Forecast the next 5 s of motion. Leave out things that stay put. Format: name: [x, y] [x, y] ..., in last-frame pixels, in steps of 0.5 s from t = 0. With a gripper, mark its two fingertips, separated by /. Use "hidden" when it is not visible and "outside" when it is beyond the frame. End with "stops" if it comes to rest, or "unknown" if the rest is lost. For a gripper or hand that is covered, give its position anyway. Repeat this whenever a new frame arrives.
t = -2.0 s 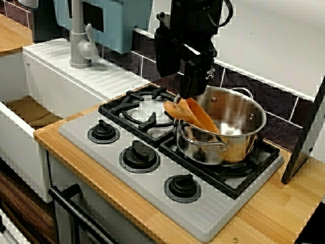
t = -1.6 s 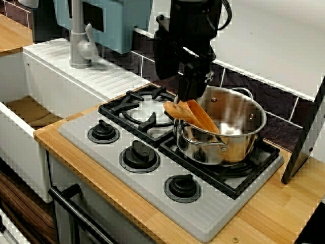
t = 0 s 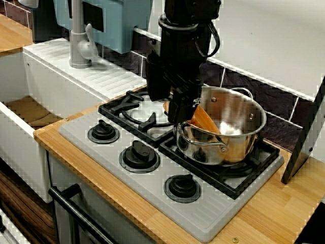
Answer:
orange toy frying pan: [198, 122] [198, 122] [198, 122] [199, 120] [200, 118] [198, 114] [195, 98] [178, 78] [156, 60] [153, 55] [151, 64]
black robot gripper: [156, 100]/[177, 123] [156, 101]/[176, 124] [159, 103]/[180, 126] [162, 105]/[181, 125] [166, 108]/[181, 123] [165, 106]/[178, 119] [157, 84]/[170, 95] [137, 65]/[150, 74] [117, 50]/[129, 56] [114, 48]/[127, 53] [113, 59]/[125, 66]

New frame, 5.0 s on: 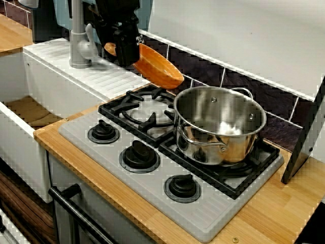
orange toy frying pan: [151, 64] [147, 78] [146, 85] [148, 87] [152, 85] [156, 82] [155, 83] [156, 84] [142, 105] [133, 119] [133, 119]
black robot gripper: [113, 59]/[125, 66] [110, 74]/[122, 81] [111, 82]/[122, 90] [114, 83]/[125, 90] [117, 81]/[129, 87] [121, 78]/[132, 84] [121, 79]/[132, 86] [121, 82]/[132, 89] [119, 83]/[136, 92] [117, 85]/[136, 95] [114, 85]/[133, 97]

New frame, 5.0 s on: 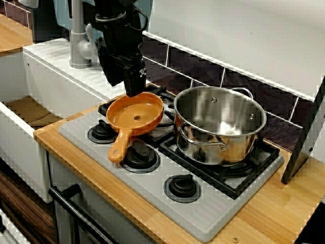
orange toy frying pan: [133, 119] [133, 119] [133, 119] [133, 119] [133, 119] [133, 120] [133, 122] [134, 121] [138, 107] [140, 89] [145, 69]
black robot gripper: [114, 85]/[133, 97] [109, 90]/[127, 103] [105, 93]/[123, 105] [103, 96]/[121, 107] [103, 101]/[121, 112] [110, 106]/[122, 113] [112, 107]/[120, 111] [115, 105]/[120, 108] [120, 90]/[124, 93] [122, 74]/[126, 76] [125, 55]/[131, 57]

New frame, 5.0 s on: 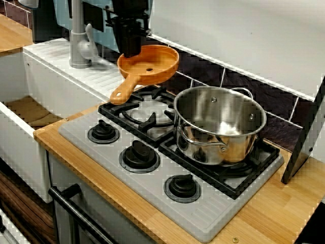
orange toy frying pan: [145, 69] [154, 74] [151, 74] [150, 86] [150, 91] [149, 95] [149, 103] stops
black robot gripper: [125, 55]/[131, 57] [135, 59]/[140, 61] [133, 60]/[138, 62] [132, 71]/[137, 73] [132, 76]/[137, 78] [132, 79]/[137, 82] [128, 81]/[142, 87] [126, 79]/[143, 88] [125, 75]/[144, 85] [124, 79]/[145, 89] [123, 84]/[145, 96]

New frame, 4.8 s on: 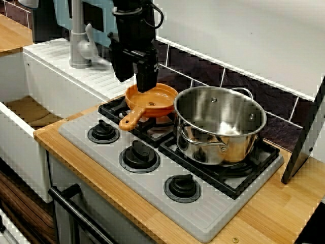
orange toy frying pan: [149, 103] [149, 103] [149, 103] [149, 103] [149, 103] [149, 103] [149, 103] [154, 107] [150, 103] [148, 95] [149, 91]
black robot gripper: [123, 81]/[145, 92] [123, 90]/[144, 101] [122, 98]/[144, 110] [122, 107]/[144, 119] [122, 111]/[143, 124] [121, 115]/[143, 128] [121, 118]/[143, 131] [121, 125]/[136, 134] [113, 120]/[127, 128] [108, 111]/[123, 119] [107, 106]/[120, 114]

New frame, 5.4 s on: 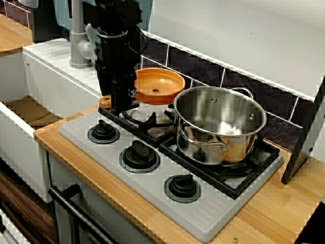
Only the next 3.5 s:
orange toy frying pan: [149, 88] [146, 79] [148, 73] [157, 68] [163, 68] [167, 68] [170, 65] [174, 64]
black robot gripper: [107, 103]/[118, 112] [102, 93]/[113, 101] [104, 87]/[115, 95] [112, 84]/[123, 92] [117, 86]/[128, 95] [122, 87]/[132, 96] [126, 86]/[135, 96] [129, 86]/[138, 96]

